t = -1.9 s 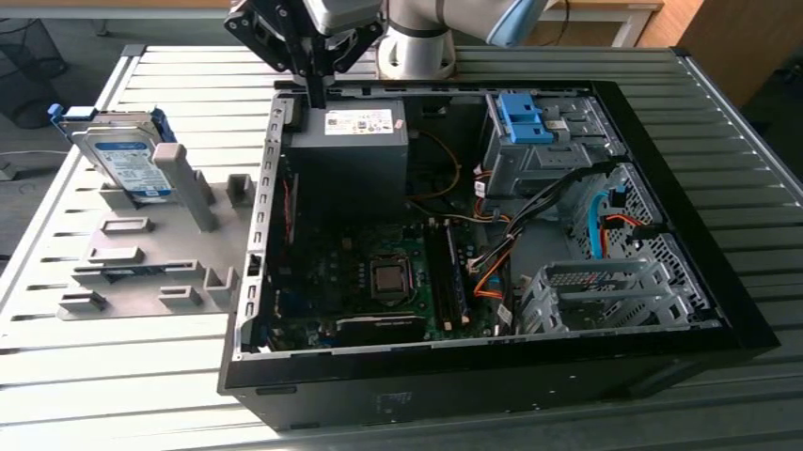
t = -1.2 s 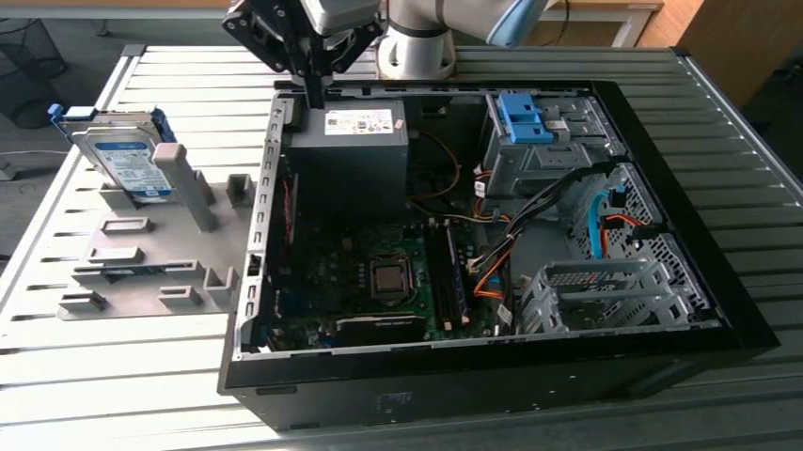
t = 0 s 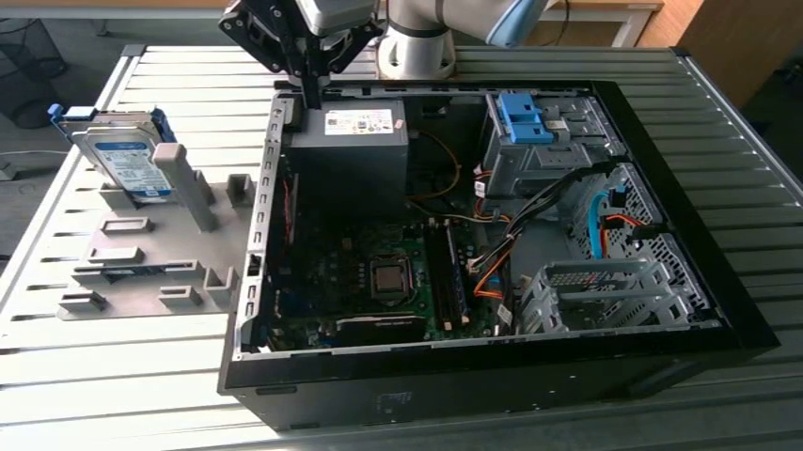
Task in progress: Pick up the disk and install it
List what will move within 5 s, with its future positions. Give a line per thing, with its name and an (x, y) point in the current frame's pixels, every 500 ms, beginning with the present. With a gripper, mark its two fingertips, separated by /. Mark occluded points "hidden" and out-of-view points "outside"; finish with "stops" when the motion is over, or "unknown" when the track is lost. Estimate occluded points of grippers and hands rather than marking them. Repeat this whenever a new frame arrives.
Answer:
gripper: (325, 106)/(324, 106) (324, 106)/(323, 106) (322, 106)/(322, 106) (321, 106)/(320, 106) (320, 106)/(319, 106) (316, 107)/(316, 107) (314, 107)/(313, 107) (311, 107)/(311, 107) (308, 108)/(308, 108) (303, 108)/(303, 108) (299, 108)/(299, 108)

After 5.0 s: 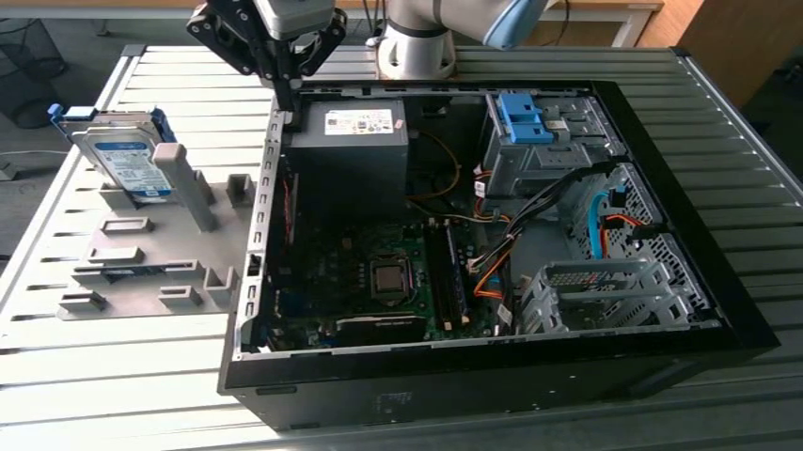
gripper: (299, 108)/(299, 108) (296, 109)/(296, 109) (294, 109)/(294, 109) (292, 109)/(292, 109) (291, 110)/(290, 110) (289, 110)/(288, 110) (287, 110)/(287, 110) (285, 111)/(285, 111) stops

